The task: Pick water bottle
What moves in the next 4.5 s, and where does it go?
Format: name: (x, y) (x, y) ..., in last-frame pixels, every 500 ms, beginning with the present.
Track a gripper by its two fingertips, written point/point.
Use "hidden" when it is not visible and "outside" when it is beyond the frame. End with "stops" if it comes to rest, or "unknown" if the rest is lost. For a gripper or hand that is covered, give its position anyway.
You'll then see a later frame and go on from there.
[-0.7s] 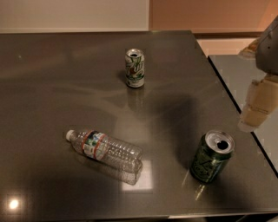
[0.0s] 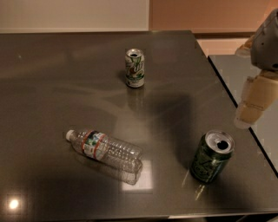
clear plastic water bottle: (107, 150) (107, 150) (107, 150) (107, 150) (107, 150) (107, 150) (107, 149) (108, 145) (108, 133) (104, 115)
robot gripper: (241, 124)/(239, 52) (202, 127)/(207, 61) (163, 130)/(174, 70) (130, 138)/(146, 82) (110, 157)/(126, 99) (89, 176)/(105, 116) (90, 173)/(101, 131) (99, 160)/(104, 138) (100, 148)/(104, 126) (99, 130)/(102, 111)

